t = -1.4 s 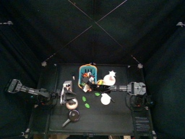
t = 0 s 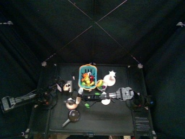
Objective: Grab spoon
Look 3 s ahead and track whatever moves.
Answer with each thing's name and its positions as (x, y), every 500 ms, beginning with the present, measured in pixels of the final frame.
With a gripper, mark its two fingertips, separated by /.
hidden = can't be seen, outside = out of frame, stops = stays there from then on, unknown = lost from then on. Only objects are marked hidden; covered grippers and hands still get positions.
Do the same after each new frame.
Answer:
robot's right gripper: (71, 97)/(73, 90) (69, 96)/(71, 90) (69, 96)/(71, 89) (69, 95)/(72, 89) (69, 95)/(71, 89) (69, 94)/(71, 90) (71, 92)/(72, 89)

